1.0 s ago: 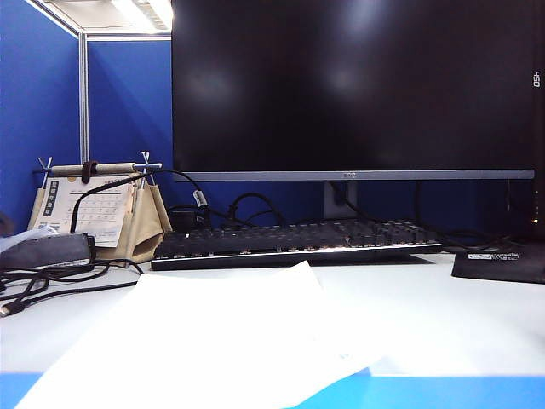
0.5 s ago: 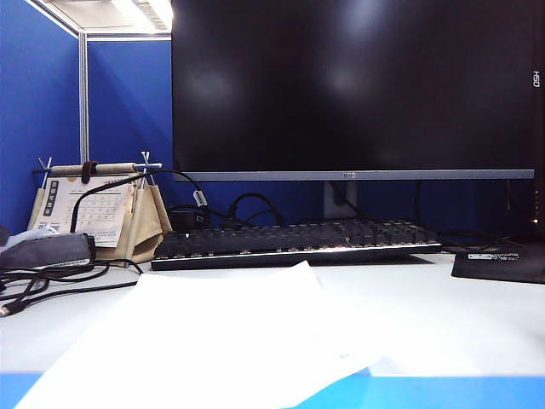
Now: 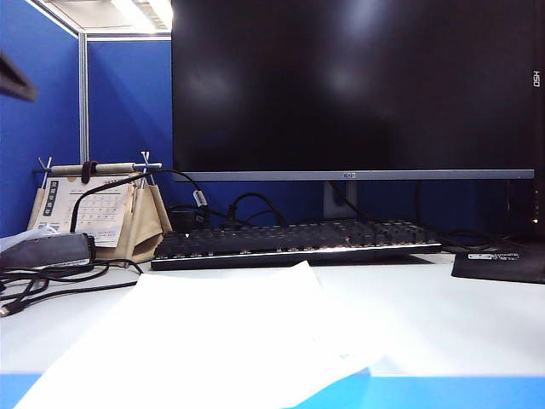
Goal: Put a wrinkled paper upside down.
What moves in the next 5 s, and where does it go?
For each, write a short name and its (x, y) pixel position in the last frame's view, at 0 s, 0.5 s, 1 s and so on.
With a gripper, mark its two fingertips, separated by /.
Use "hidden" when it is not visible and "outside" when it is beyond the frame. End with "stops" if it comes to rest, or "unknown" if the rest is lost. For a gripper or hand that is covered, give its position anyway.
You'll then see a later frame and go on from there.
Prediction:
wrinkled white paper: (207, 343) (207, 343) (207, 343) (207, 343) (207, 343) (179, 343) (199, 335) (331, 185) (392, 141) (404, 170) (349, 242)
robot's left gripper: outside/(30, 98) outside/(38, 172) (4, 190)/(54, 149) (7, 189)/(55, 146) (8, 188)/(55, 147) (15, 178)/(61, 136) (15, 178)/(62, 136) (16, 176)/(61, 137) (16, 176)/(61, 137) (19, 173)/(63, 133) (21, 170)/(65, 130)
robot's right gripper: outside (387, 99)/(423, 144) (339, 262)/(390, 289) (334, 305)/(387, 329) (317, 329)/(370, 355) (295, 338)/(332, 358) (317, 346)/(318, 347) (416, 129)/(418, 129) (530, 50)/(531, 50) (489, 78)/(490, 78) (370, 224)/(371, 224)

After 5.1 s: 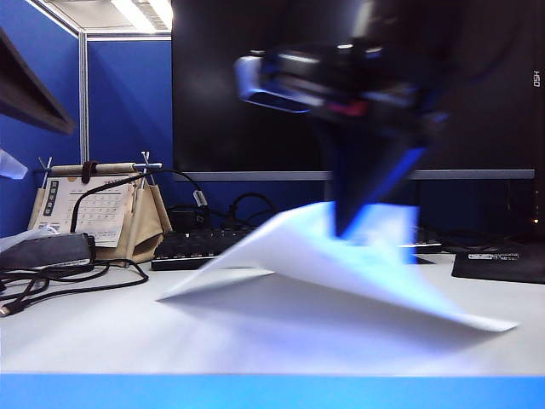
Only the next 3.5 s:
wrinkled white paper: (334, 262) (288, 284) (315, 294) (332, 297) (356, 295) stops
robot's left gripper: (22, 170)/(65, 129) (21, 171)/(63, 129) (20, 174)/(62, 131) (24, 143)/(67, 99) (25, 49)/(28, 47) (0, 181)/(3, 180) outside outside
robot's right gripper: (324, 235)/(325, 235) (294, 281)/(296, 280) (351, 253)/(354, 252) (335, 175)/(367, 179) (469, 32)/(503, 41) outside outside outside

